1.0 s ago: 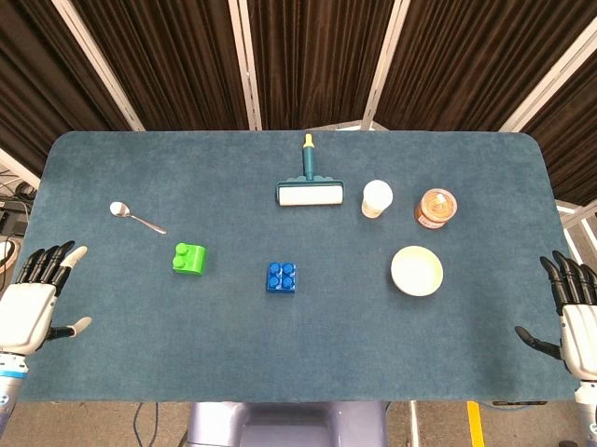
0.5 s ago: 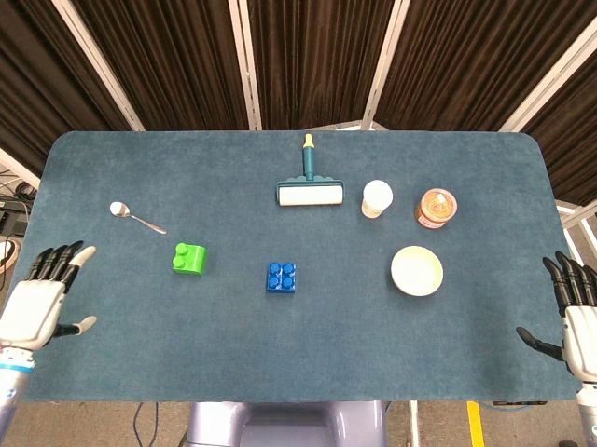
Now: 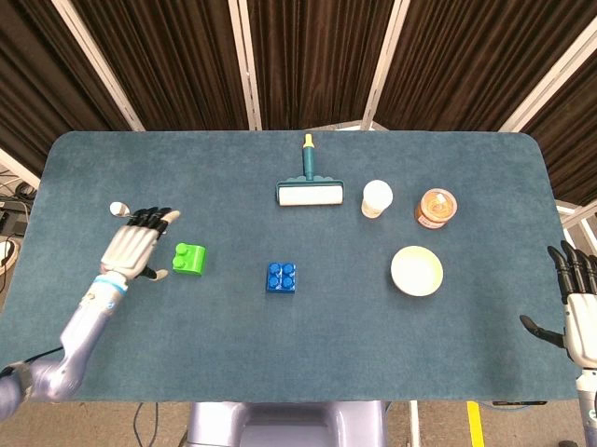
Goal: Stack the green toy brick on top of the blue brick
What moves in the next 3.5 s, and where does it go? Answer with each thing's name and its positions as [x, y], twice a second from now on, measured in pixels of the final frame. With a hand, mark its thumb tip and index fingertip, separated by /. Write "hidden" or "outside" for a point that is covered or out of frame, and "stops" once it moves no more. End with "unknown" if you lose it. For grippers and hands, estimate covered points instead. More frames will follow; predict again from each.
green toy brick: [189, 259] [189, 259] [189, 260] [201, 266] [241, 265] [278, 274] stops
left robot hand: [166, 273]/[178, 213] [172, 278]/[188, 234] [182, 278]/[197, 239] [200, 282]/[210, 248] [239, 283]/[250, 247] [277, 292]/[287, 256] stops
right robot hand: [521, 318]/[549, 248] [522, 318]/[547, 250] [523, 318]/[547, 250] [524, 317]/[550, 249] [527, 317]/[556, 248] [534, 317]/[566, 248] stops

